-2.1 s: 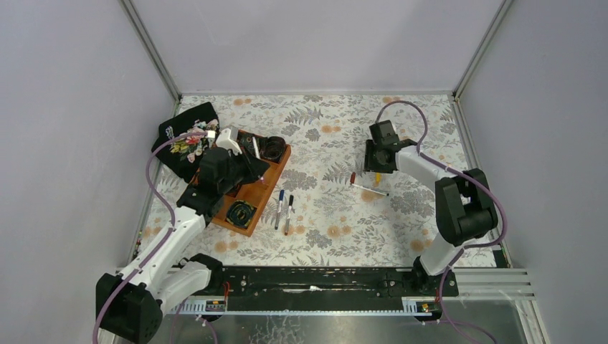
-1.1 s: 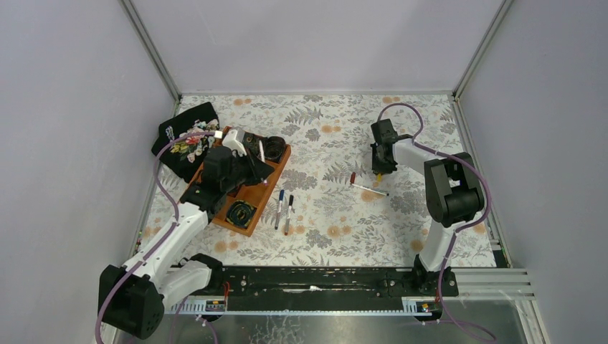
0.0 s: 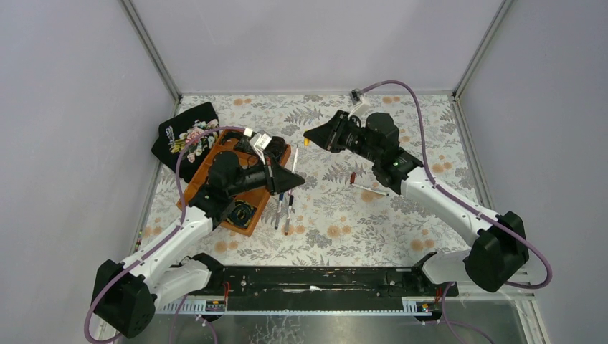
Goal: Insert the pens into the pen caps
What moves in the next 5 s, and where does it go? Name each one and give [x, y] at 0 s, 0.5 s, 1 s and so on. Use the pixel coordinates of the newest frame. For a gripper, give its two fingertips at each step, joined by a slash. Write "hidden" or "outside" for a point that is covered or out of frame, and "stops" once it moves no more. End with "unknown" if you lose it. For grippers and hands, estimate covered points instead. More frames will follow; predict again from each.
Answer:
white pen with yellow tip: [293, 170] [295, 170] [295, 170] [295, 170] [295, 171] [294, 176] [293, 180] [293, 176] [293, 183] stops
yellow pen cap: [307, 142] [300, 141] [299, 140] [299, 141] [299, 145] [297, 154] [297, 159] [297, 152] [296, 162] [300, 167] [301, 165]
robot's left gripper: [304, 178]/[305, 179] [306, 180]/[306, 181] [306, 180]/[307, 181] [306, 180]/[306, 180] [305, 179]/[306, 180] [304, 180]/[305, 181] [304, 185]/[305, 185] [305, 184]/[306, 185] [305, 185]/[306, 186] [306, 191]/[306, 192] [302, 187]/[303, 187]
robot's right gripper: [306, 133]/[308, 133] [299, 132]/[301, 132] [299, 130]/[300, 130] [299, 131]/[301, 131] [298, 134]/[300, 134] [296, 145]/[297, 145] [296, 154]/[297, 154] [289, 155]/[300, 149] [290, 150]/[290, 150] [294, 161]/[294, 161] [305, 170]/[317, 166]

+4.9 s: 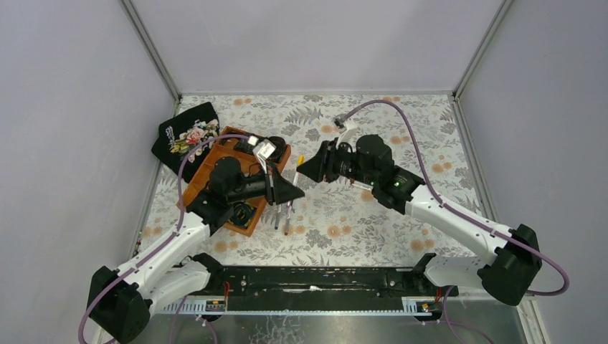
white pen with yellow tip: [295, 182] [298, 214] [303, 220] stops
yellow pen cap: [300, 161] [303, 195] hidden hidden [310, 206] [310, 204] hidden [310, 204] stops
white pen with red tip: [370, 189] [370, 189] [370, 189] [370, 190] [348, 201] [320, 197] [300, 180] [299, 184] [288, 181] [274, 181] [274, 182]
robot's left gripper: [304, 191]/[305, 191] [302, 222]/[304, 222] [302, 225]/[304, 225] [300, 223]/[305, 225] [289, 211]/[305, 213] [292, 200]/[312, 201] [303, 201]/[316, 201] [305, 193]/[311, 192] [300, 188]/[302, 187] [282, 186]/[283, 186] [282, 187]/[284, 187]
robot's right gripper: [299, 166]/[306, 164] [355, 170]/[373, 169] [361, 187]/[373, 184] [363, 190]/[370, 187] [346, 197]/[346, 197] [315, 182]/[315, 182] [299, 173]/[299, 173] [300, 178]/[300, 178] [305, 170]/[315, 168] [344, 178]/[357, 177] [343, 179]/[356, 178]

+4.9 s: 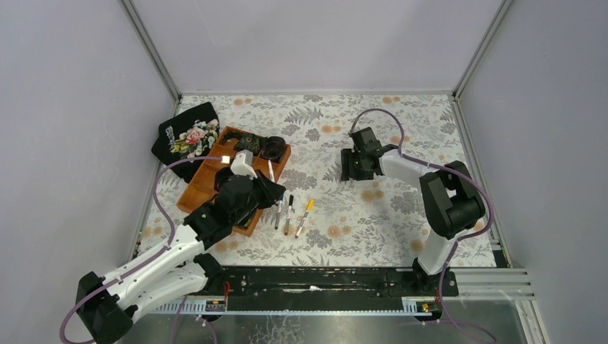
white pen with red tip: [275, 181] [273, 182] [272, 183] [271, 183] [270, 182] [270, 183] [270, 183] [268, 186] [269, 188] [290, 204] [307, 211]
red pen cap: hidden hidden hidden hidden [350, 152] [343, 159] hidden [341, 165] [346, 166] [345, 185] [334, 190]
robot's left gripper: [282, 187]/[284, 187] [282, 189]/[283, 188] [280, 190]/[282, 190] [280, 189]/[281, 189] [278, 189]/[280, 188] [278, 190]/[279, 190] [278, 190]/[280, 190] [277, 192]/[278, 191] [277, 193]/[278, 193] [298, 210]/[299, 210] [318, 218]/[319, 219]
robot's right gripper: [343, 179]/[356, 178] [343, 175]/[357, 175] [349, 165]/[363, 165] [348, 155]/[361, 154] [346, 149]/[356, 148] [345, 154]/[349, 153] [339, 162]/[347, 161] [339, 162]/[349, 161] [347, 162]/[347, 162] [355, 189]/[355, 189] [332, 184]/[332, 184]

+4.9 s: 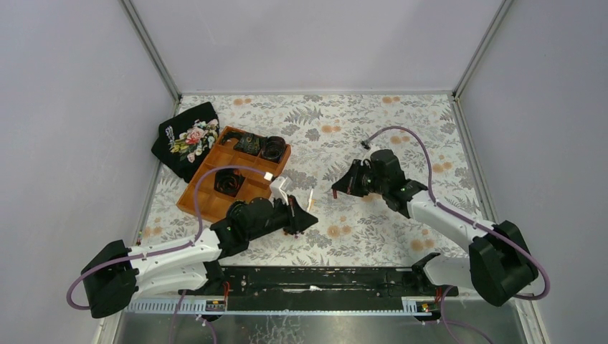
white pen with red tip: [307, 211] [310, 211] [311, 209] [311, 208] [310, 209] [309, 211] [308, 206] [307, 211] [308, 211] [307, 211] [301, 198]
red pen cap: [335, 193] [324, 175] [320, 177] [317, 181] [315, 183] [313, 188] [312, 184] [310, 187] [313, 189] [313, 188] [306, 179]
robot's left gripper: [317, 218]/[318, 219] [320, 220]/[321, 221] [320, 220]/[321, 221] [320, 220]/[321, 221] [319, 219]/[320, 219] [318, 218]/[319, 218] [318, 215]/[319, 216] [317, 214]/[318, 214] [318, 213]/[319, 214] [317, 211]/[318, 212] [310, 208]/[311, 208]
robot's right gripper: [334, 186]/[334, 186] [324, 166]/[324, 166] [320, 169]/[320, 169] [316, 173]/[316, 173] [314, 175]/[314, 175] [314, 180]/[314, 180] [307, 193]/[312, 191] [301, 178]/[304, 177] [306, 181]/[306, 181] [307, 180]/[308, 180] [307, 198]/[318, 196]

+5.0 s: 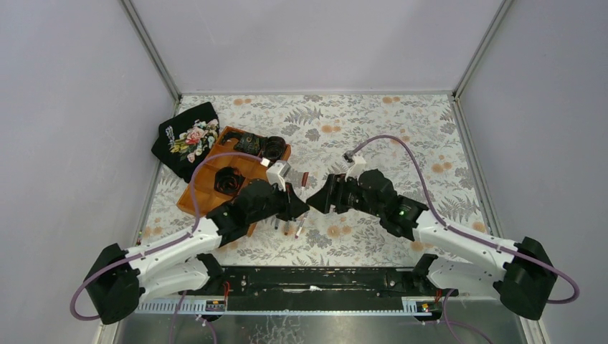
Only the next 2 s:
white pen with red tip: [300, 197] [294, 215] stops
red pen cap: [305, 179] [299, 195] [297, 199] stops
robot's left gripper: [308, 207]/[310, 207] [298, 221]/[300, 222] [292, 206]/[315, 208] [221, 155]/[244, 142] [196, 178]/[220, 163]
robot's right gripper: [308, 199]/[321, 196] [335, 185]/[357, 185] [343, 186]/[366, 186] [389, 159]/[414, 165] [407, 182]/[433, 189]

